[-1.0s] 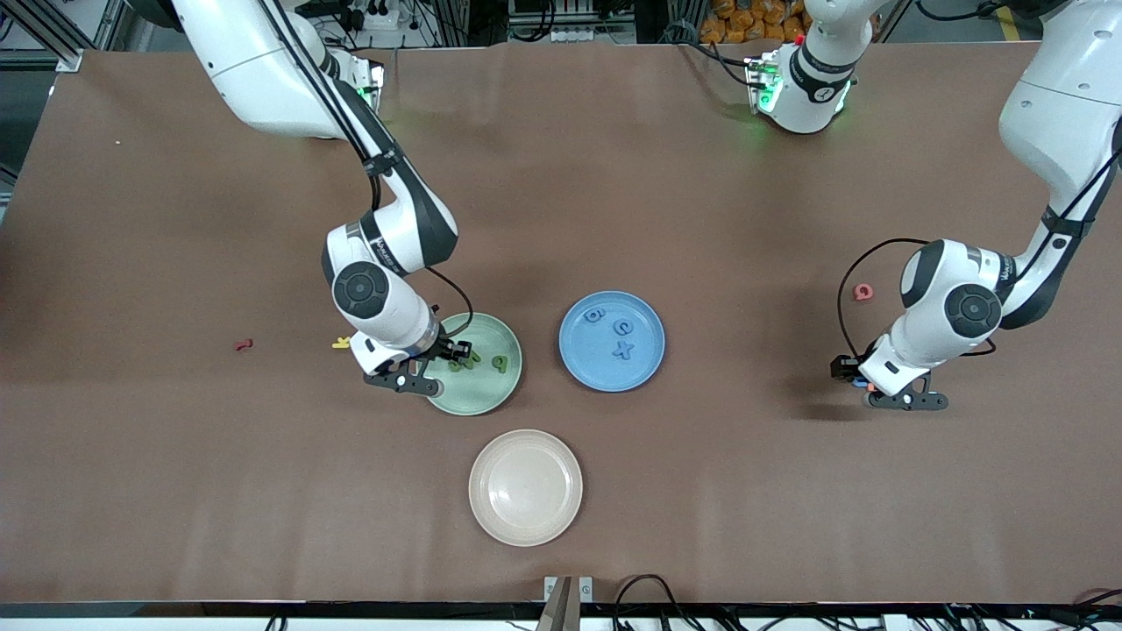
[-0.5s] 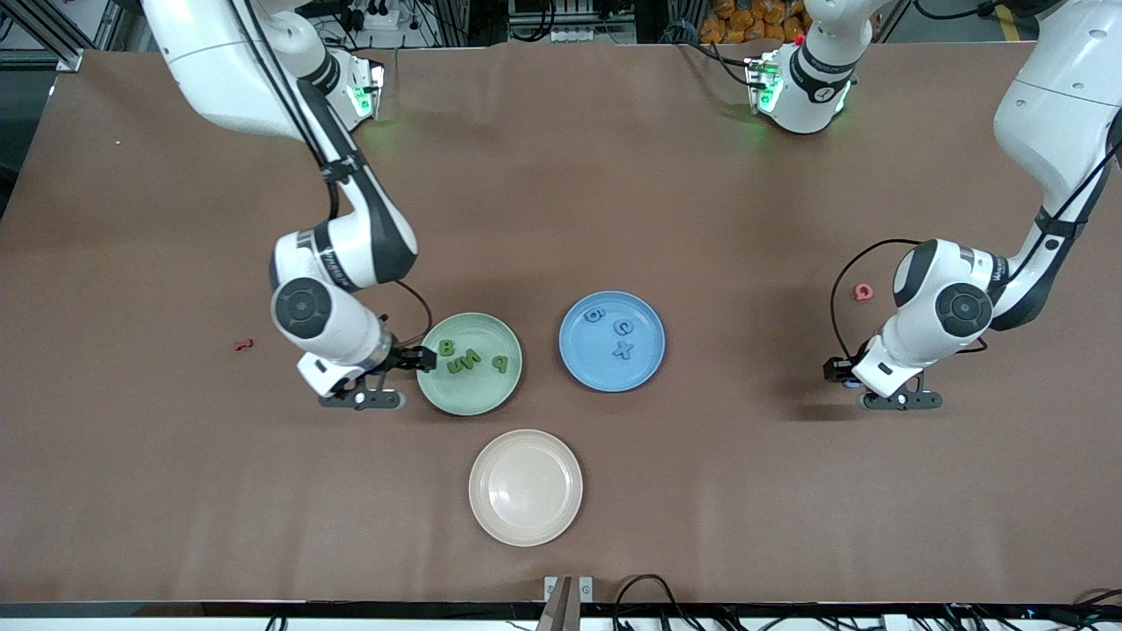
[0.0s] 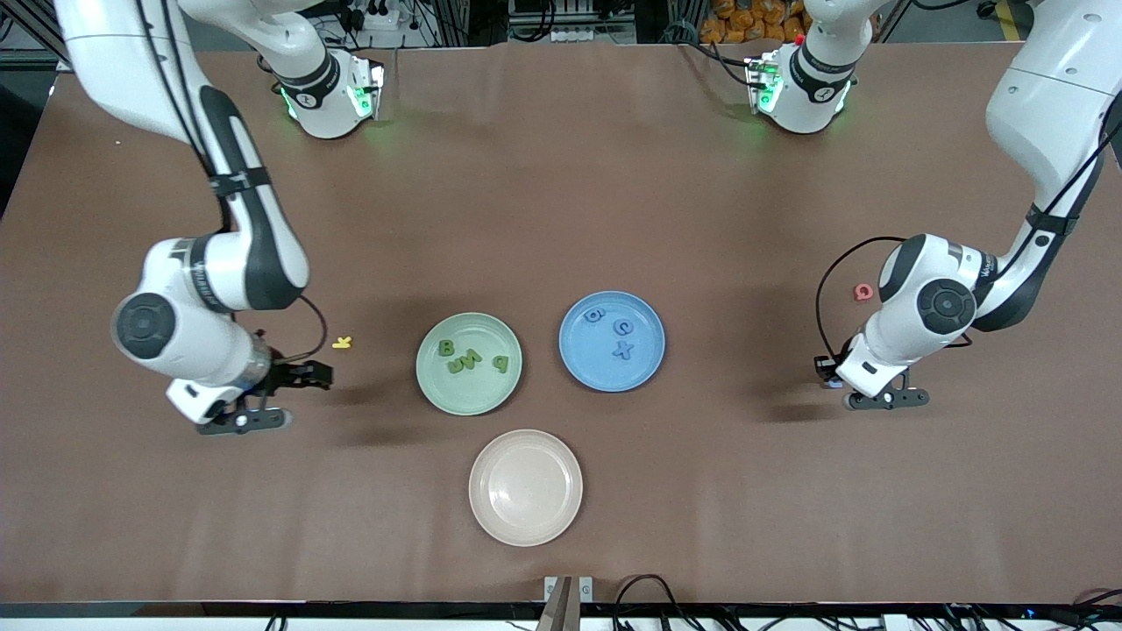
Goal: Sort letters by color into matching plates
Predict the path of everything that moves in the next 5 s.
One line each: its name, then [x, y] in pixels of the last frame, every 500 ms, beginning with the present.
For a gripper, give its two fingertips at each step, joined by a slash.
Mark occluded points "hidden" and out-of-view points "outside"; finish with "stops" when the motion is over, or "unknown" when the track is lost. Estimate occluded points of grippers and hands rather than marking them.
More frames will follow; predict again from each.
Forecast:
small blue letter: [835, 380] [767, 367] [700, 353] [652, 334] [637, 337] stops
robot's left gripper: [829, 378]/[842, 377] [766, 369]/[780, 366] [699, 353]/[712, 349] [651, 332]/[663, 328] [636, 333]/[657, 326] [663, 341]/[709, 331] [736, 332]/[787, 330] [773, 304]/[826, 305] [801, 301]/[856, 302] [811, 303]/[867, 304] [817, 305]/[876, 305]
robot's right gripper: [277, 390]/[328, 384] [187, 396]/[239, 391] [110, 356]/[169, 353] [41, 268]/[109, 268] [58, 241]/[126, 249] [46, 241]/[115, 251] [44, 240]/[113, 250] [44, 242]/[116, 248] [44, 242]/[115, 248] [50, 243]/[122, 248] [67, 246]/[139, 246]

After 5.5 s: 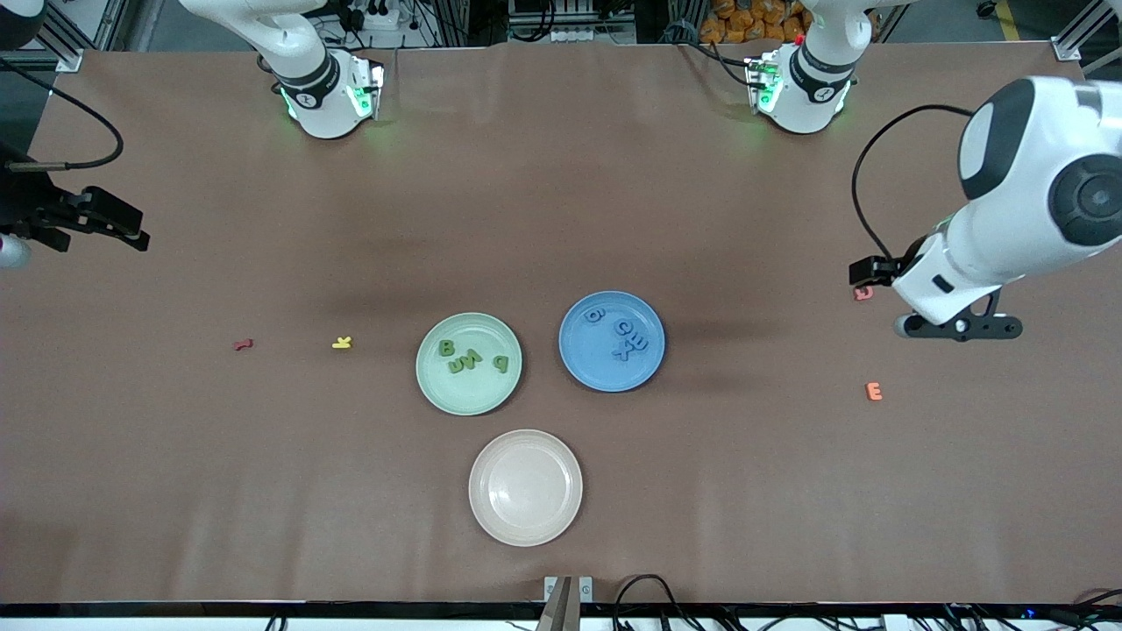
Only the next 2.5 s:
robot's left gripper: [860, 284]/[924, 284] [903, 256]/[968, 251] [961, 206]/[1035, 199] [968, 205]/[1044, 199] [958, 230]/[1034, 227] [955, 233]/[1031, 231]

